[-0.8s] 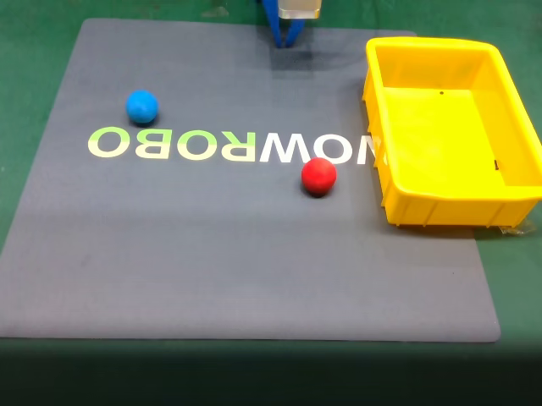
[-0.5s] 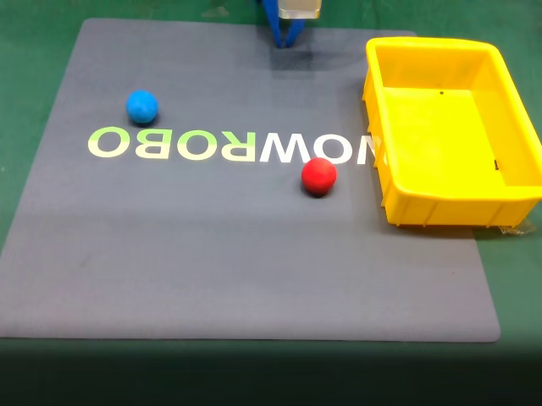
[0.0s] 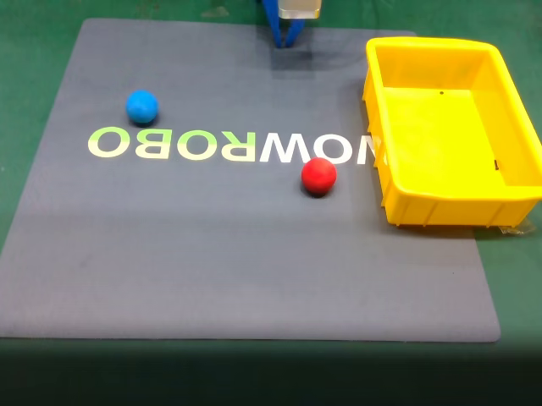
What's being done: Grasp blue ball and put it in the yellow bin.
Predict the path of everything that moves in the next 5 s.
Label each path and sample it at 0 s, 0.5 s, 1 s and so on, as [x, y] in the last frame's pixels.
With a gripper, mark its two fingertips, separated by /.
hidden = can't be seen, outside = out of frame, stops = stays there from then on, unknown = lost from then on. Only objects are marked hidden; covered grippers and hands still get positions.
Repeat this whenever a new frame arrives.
blue ball: [142, 107] [142, 107] [142, 107] [142, 107] [142, 107] [140, 106] [135, 106] [131, 105] [196, 70] [277, 26] [383, 7]
blue robot gripper: [279, 47]/[287, 46] [279, 47]/[290, 46] [224, 21]/[270, 31] [183, 38]/[232, 52] [142, 55]/[195, 72] [124, 71]/[173, 89] [121, 87]/[161, 104] [119, 103]/[150, 118] [182, 76]/[212, 87] [261, 37]/[294, 44] [366, 23]/[398, 24]

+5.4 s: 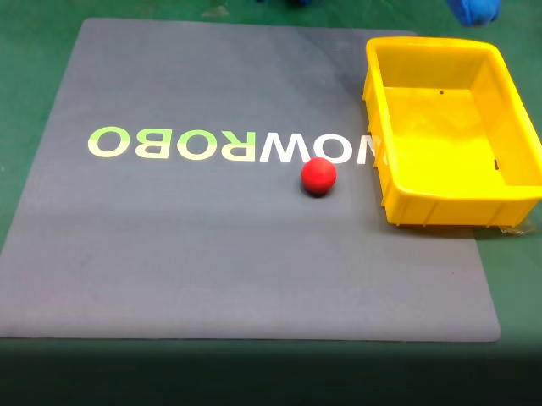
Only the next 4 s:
blue ball: [480, 4] [442, 101] [463, 118] stops
blue robot gripper: [465, 25]/[494, 19] [462, 31]/[509, 15] [453, 35]/[506, 14] outside [272, 22]/[281, 21] [266, 52]/[274, 50] [270, 46]/[278, 46] stops

